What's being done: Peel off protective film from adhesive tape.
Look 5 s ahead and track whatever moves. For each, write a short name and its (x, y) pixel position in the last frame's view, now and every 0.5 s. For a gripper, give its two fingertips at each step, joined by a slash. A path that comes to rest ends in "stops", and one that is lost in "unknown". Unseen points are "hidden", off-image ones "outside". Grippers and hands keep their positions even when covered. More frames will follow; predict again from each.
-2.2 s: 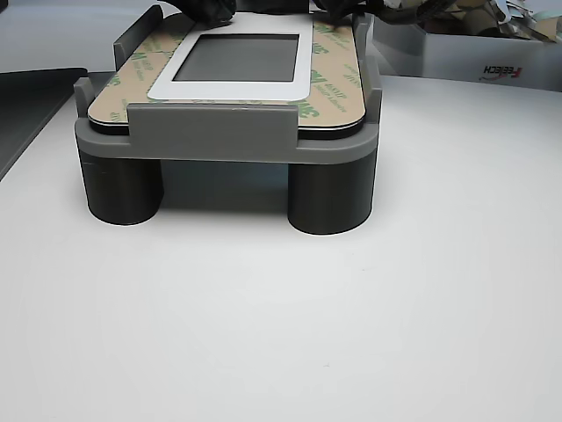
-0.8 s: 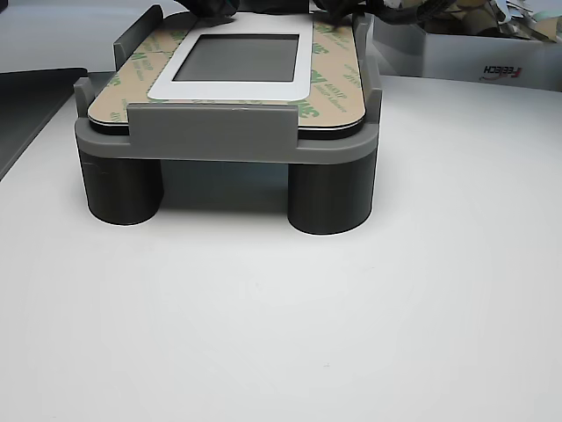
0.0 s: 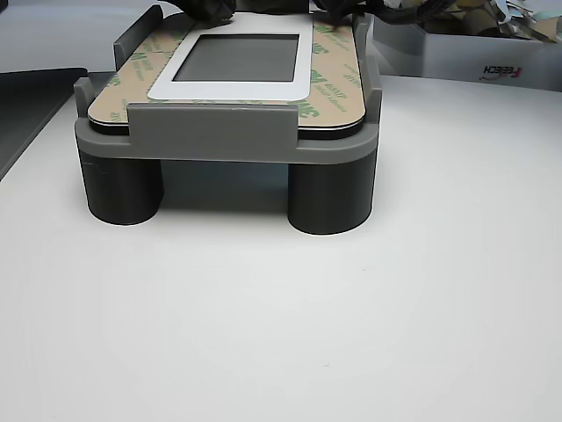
left gripper: (216, 24)/(229, 20) (209, 23)/(223, 19) (204, 22)/(219, 17) (207, 15)/(221, 11) (207, 15)/(220, 11) (202, 22)/(216, 17) (199, 21)/(213, 15) (196, 20)/(210, 14) (195, 23)/(209, 17) (196, 25)/(211, 19) (197, 26)/(214, 21)

